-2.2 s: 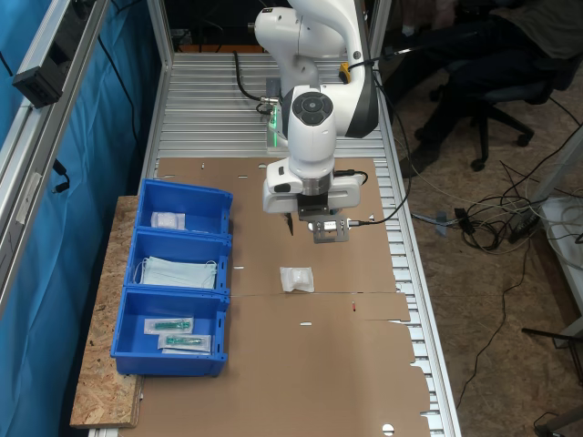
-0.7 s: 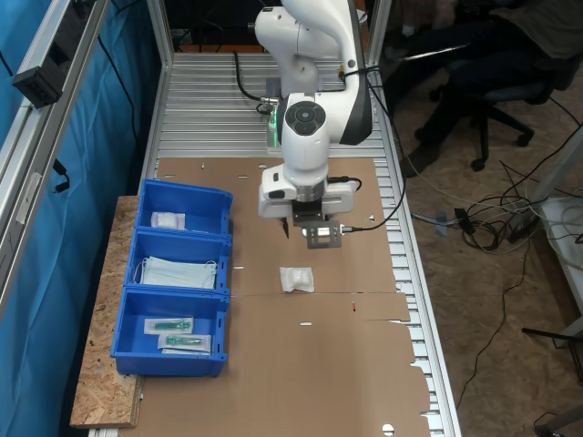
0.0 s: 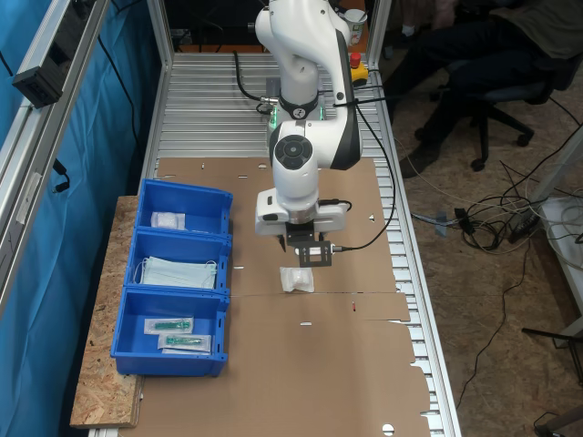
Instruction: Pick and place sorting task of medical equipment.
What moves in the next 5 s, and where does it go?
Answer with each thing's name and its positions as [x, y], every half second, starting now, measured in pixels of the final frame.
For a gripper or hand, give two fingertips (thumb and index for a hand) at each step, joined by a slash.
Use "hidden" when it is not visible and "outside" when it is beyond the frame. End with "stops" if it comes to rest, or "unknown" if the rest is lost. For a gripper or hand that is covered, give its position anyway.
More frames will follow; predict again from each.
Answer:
human hand: [446, 26]/[436, 30] [446, 26]/[436, 30] [446, 26]/[436, 30] [446, 26]/[436, 30] [450, 28]/[440, 32] [467, 38]/[459, 44] [484, 47]/[477, 56] [492, 52]/[486, 61] [494, 52]/[488, 62] [496, 55]/[493, 66] outside
gripper: [285, 249]/[318, 247] [287, 259]/[319, 257] [289, 268]/[320, 266] [287, 274]/[318, 273] [285, 282]/[316, 281] [285, 283]/[316, 282] [285, 281]/[316, 280] stops

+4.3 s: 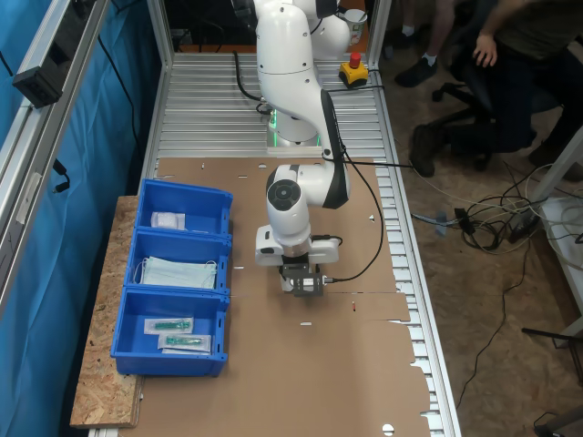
white wrapped gauze packet: [297, 280] [298, 280] [299, 280] [300, 280] [302, 279] [302, 271] [296, 249] [264, 226] [223, 212] [203, 204] [200, 204]
gripper: [285, 278]/[316, 277] [285, 278]/[316, 277] [285, 278]/[316, 277] [296, 278]/[305, 277] [299, 278]/[303, 277] [299, 273]/[303, 273] [292, 247]/[297, 247] [264, 225]/[269, 225] [218, 209]/[222, 210] [197, 200]/[200, 201] [196, 202]/[200, 203]

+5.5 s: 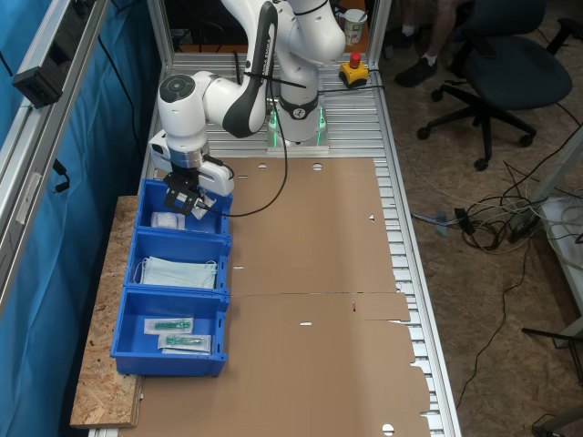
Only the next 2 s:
white wrapped gauze packet: [200, 205] [201, 207] [205, 216] stops
gripper: [197, 202]/[200, 204] [197, 203]/[201, 204] [192, 200]/[207, 207] [180, 203]/[208, 214] [212, 218]/[245, 226]

